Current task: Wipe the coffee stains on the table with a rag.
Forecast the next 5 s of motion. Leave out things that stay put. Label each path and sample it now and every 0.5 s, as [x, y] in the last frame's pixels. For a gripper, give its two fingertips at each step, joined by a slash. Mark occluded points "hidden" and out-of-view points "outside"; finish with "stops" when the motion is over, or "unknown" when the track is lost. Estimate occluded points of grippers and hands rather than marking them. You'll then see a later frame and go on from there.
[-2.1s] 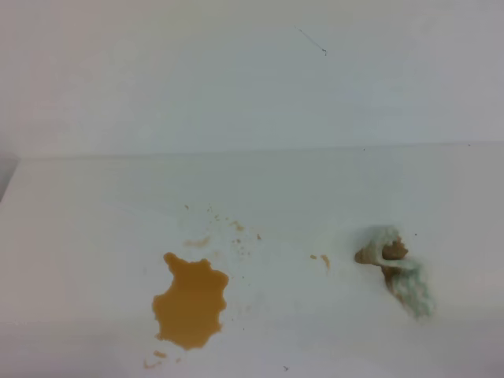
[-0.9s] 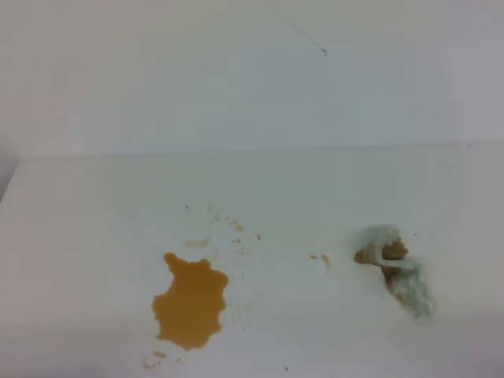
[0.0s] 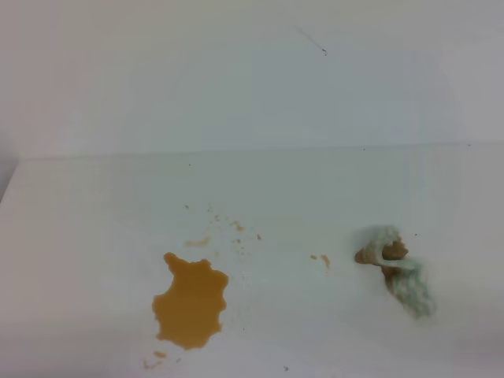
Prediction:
stained green and white rag: [398, 269] [398, 269] [398, 269] [398, 269] [398, 269] [398, 269] [365, 259] [310, 244] [256, 229] [206, 233] [184, 257]
black robot gripper: outside outside outside outside [447, 240]/[463, 253] [400, 231]/[409, 239] [339, 215]/[344, 220] [291, 200]/[295, 205] [243, 184]/[247, 190] [190, 199]/[194, 205] [163, 243]/[166, 250]

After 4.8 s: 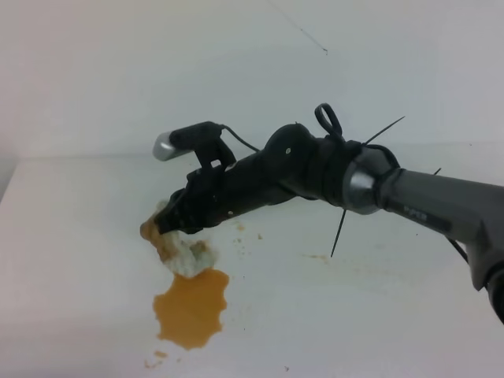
stained green and white rag: [178, 244] [192, 270] [182, 272] [172, 280] [172, 303] [172, 317] [170, 318] [182, 315] [218, 299] [215, 308] [203, 311]
black robot gripper: [157, 220]/[160, 226] [174, 257]/[178, 264] [161, 254]/[166, 261] [154, 257]/[158, 264] [163, 277]/[169, 284] [163, 295]/[169, 303] [157, 319]/[159, 326] [171, 329]/[173, 338] [203, 309]/[205, 317] [201, 309]/[203, 317] [190, 310]/[193, 318]

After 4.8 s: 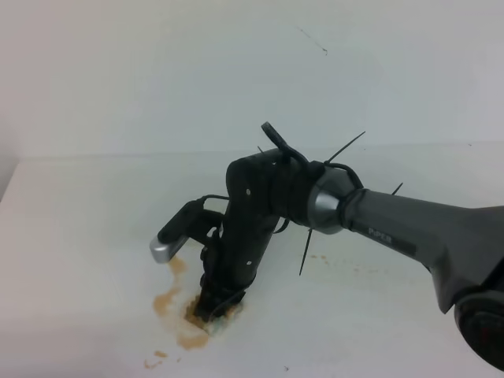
stained green and white rag: [213, 313] [189, 308] [172, 296] [162, 275] [215, 251] [236, 256] [203, 290] [233, 262] [264, 233] [290, 216] [297, 240]
black robot gripper: [199, 309]/[202, 317] [176, 313]/[178, 321] [158, 305]/[160, 314] [151, 281]/[153, 289] [195, 249]/[199, 256] [211, 248]/[216, 255] [182, 281]/[188, 289] [219, 262]/[224, 271] [256, 243]/[260, 253] [286, 233]/[289, 244] [286, 258]/[289, 268]

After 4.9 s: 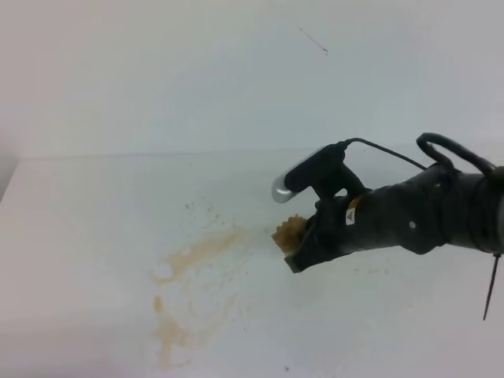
stained green and white rag: [298, 237] [292, 250] [297, 254] stops
black robot gripper: [289, 257]/[291, 267] [274, 263]/[277, 272] [285, 201]/[290, 217] [441, 180]/[454, 228] [494, 226]/[502, 244] [445, 206]/[476, 323] outside outside outside outside outside

